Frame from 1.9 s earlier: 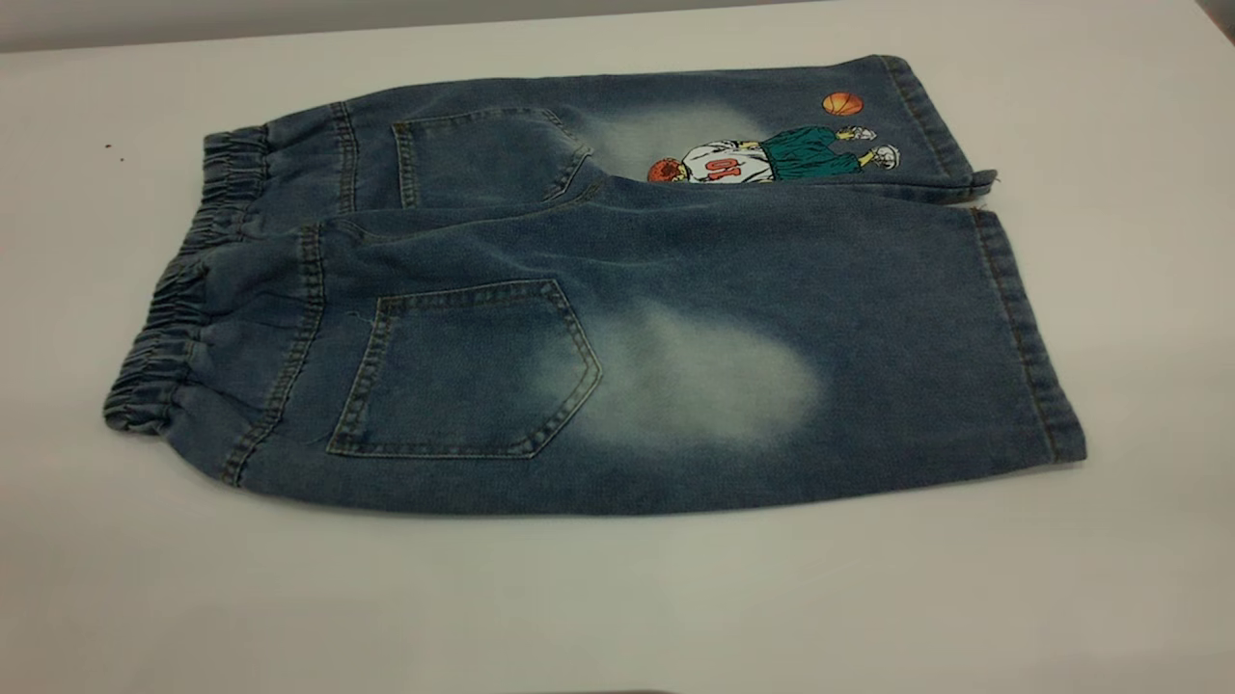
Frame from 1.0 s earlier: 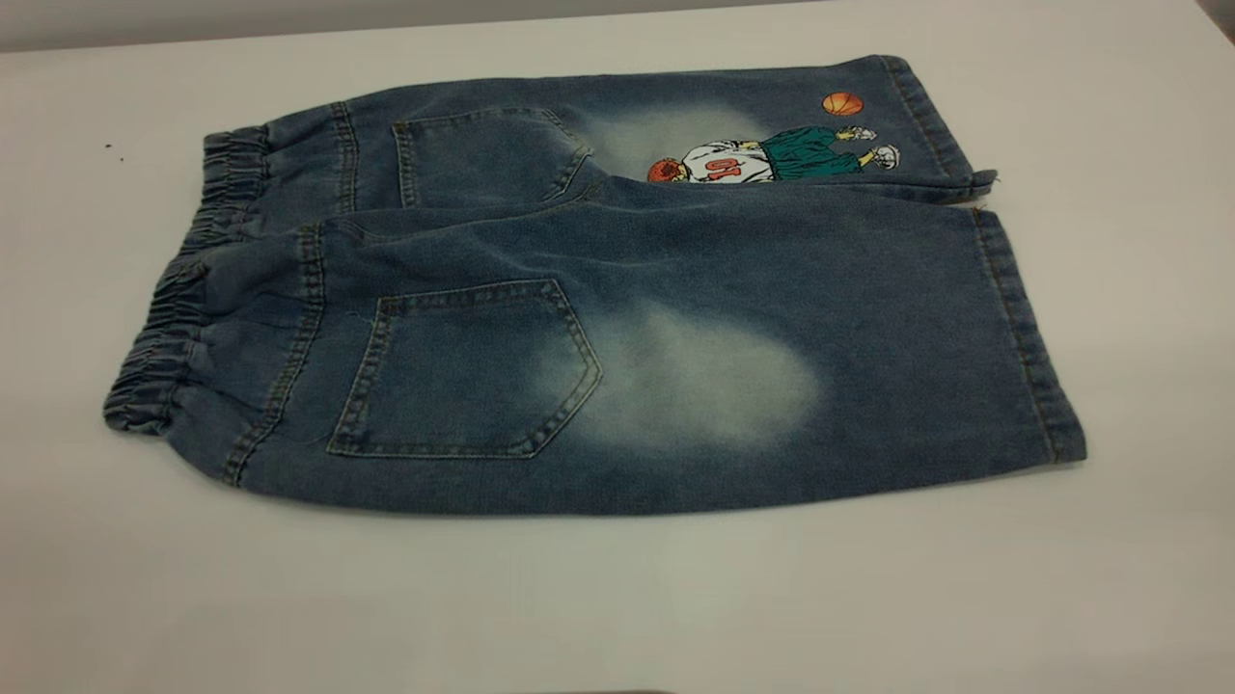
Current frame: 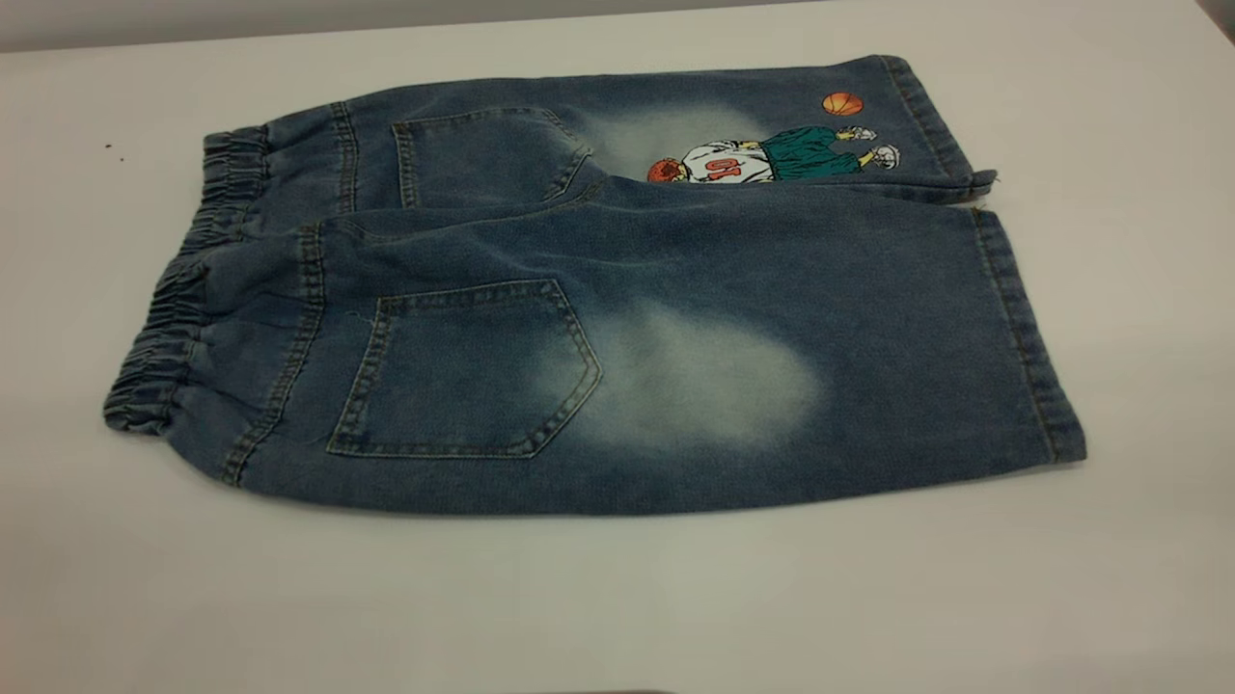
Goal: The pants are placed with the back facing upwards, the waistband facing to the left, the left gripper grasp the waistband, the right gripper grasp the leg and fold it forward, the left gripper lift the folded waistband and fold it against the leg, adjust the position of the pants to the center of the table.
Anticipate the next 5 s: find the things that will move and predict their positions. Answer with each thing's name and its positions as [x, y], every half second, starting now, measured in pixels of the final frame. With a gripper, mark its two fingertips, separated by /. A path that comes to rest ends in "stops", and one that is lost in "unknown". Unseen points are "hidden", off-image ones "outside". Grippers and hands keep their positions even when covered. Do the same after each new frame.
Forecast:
robot's left gripper: outside outside outside [3, 361]/[107, 327] [92, 367]/[185, 342] [115, 376]/[209, 359] [122, 425]/[214, 414] [179, 413]/[193, 410] [202, 286]/[215, 284] [206, 248]/[219, 246] [210, 236]/[222, 234]
robot's right gripper: outside outside outside outside outside outside outside outside outside [1012, 396]/[1068, 338] [966, 464]/[1026, 410]

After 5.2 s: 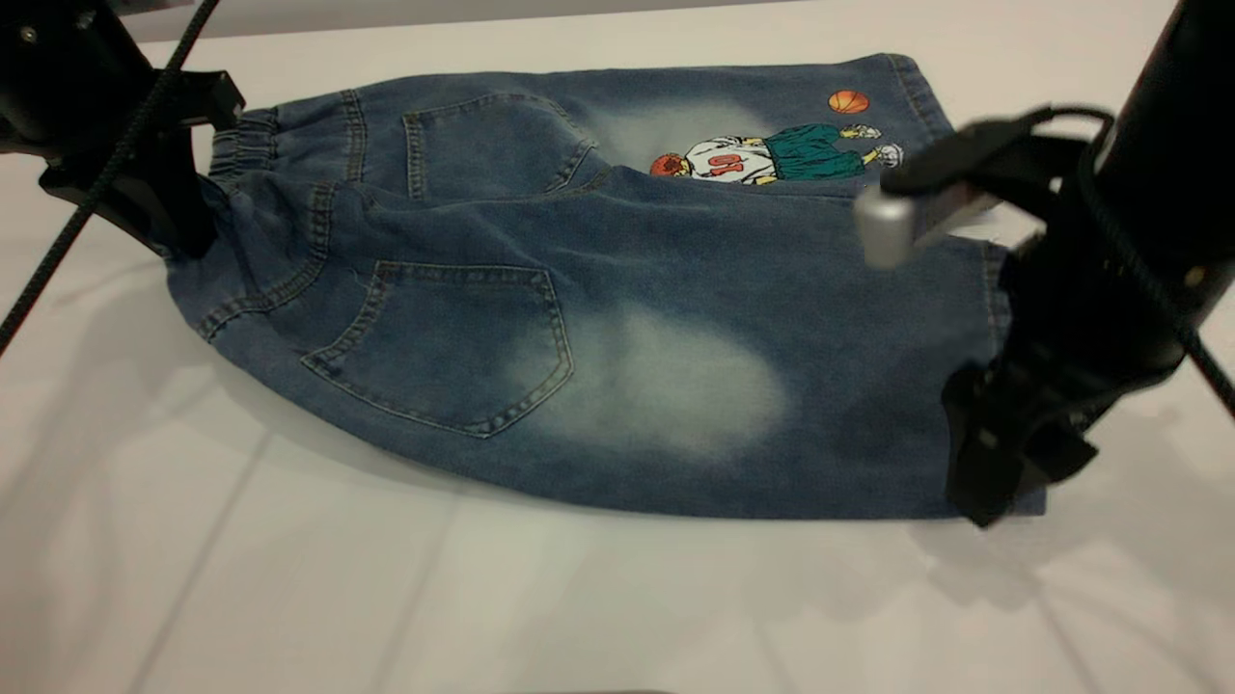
blue denim shorts: [616, 285] [616, 285] [617, 285] [593, 227] [585, 179] [598, 147] [598, 127] [596, 118] [585, 125] stops
robot's left gripper: [211, 233]/[223, 232] [211, 233]/[223, 232] [224, 230]/[237, 228] [253, 175]/[265, 172] [271, 133]/[283, 126] [280, 92]/[289, 82] [249, 49]/[255, 37] [256, 72]/[260, 60] [249, 20]/[258, 9] [245, 0]/outside outside
robot's right gripper: [975, 507]/[1035, 453] [970, 523]/[1028, 469] [994, 498]/[998, 494] [922, 242]/[925, 240] [1010, 42]/[1014, 41] outside outside outside outside outside outside

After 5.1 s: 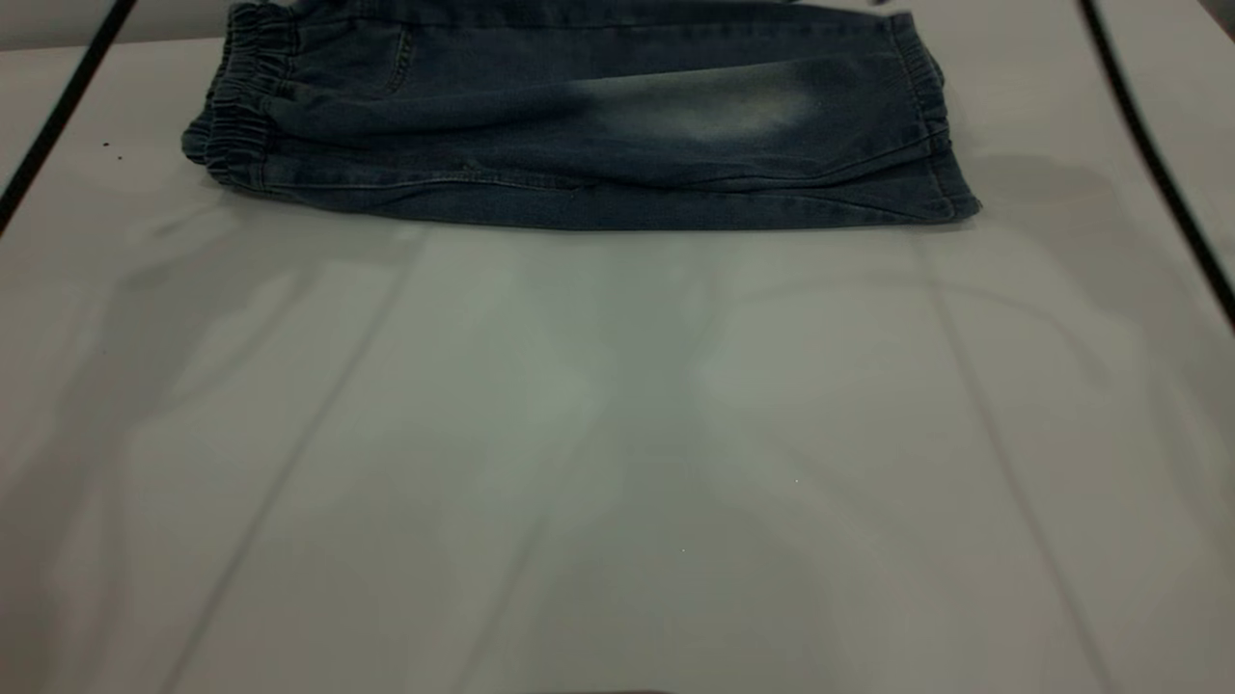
blue denim shorts: [579, 120] [579, 120] [579, 120] [581, 120] [575, 123] [554, 131] [533, 139] [532, 146] [540, 151] stops
robot's left gripper: outside [102, 61]/[179, 56] [156, 66]/[225, 56] [210, 123]/[271, 102] [239, 85]/[245, 84] outside outside outside outside outside outside
robot's right gripper: outside/[829, 0] [634, 34]/[692, 29] [627, 33]/[685, 28] outside [565, 43]/[617, 38] [568, 82]/[618, 69] [458, 241]/[501, 214] [336, 319]/[383, 284] [346, 258]/[394, 231] [659, 156]/[702, 127] [684, 206]/[723, 178]

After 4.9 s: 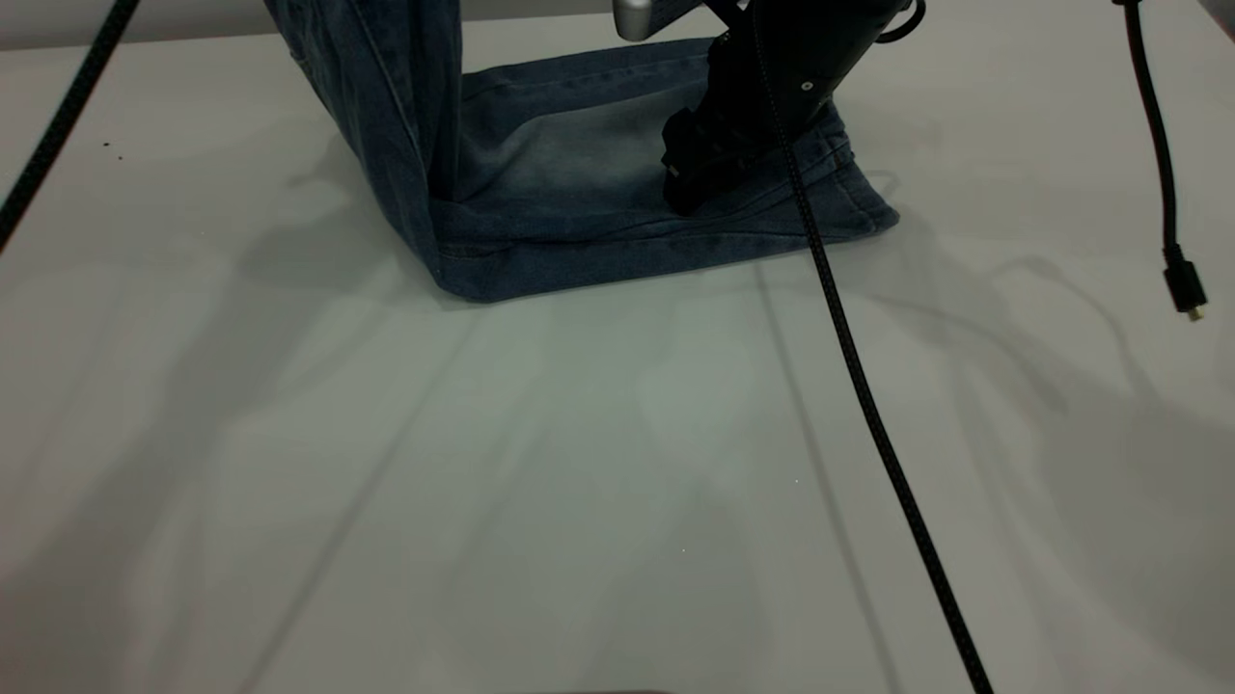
blue denim shorts: [546, 154] [539, 160] [506, 185] [528, 195] [551, 205] [574, 216] [575, 216] [572, 222] stops
robot's left gripper: outside outside outside outside outside outside/[673, 10] [572, 181]/[647, 199] [570, 226]/[640, 251] [555, 93]/[629, 123] outside outside
robot's right gripper: [684, 200]/[723, 172] [646, 234]/[684, 204] [583, 153]/[624, 121] outside outside outside outside outside outside outside outside

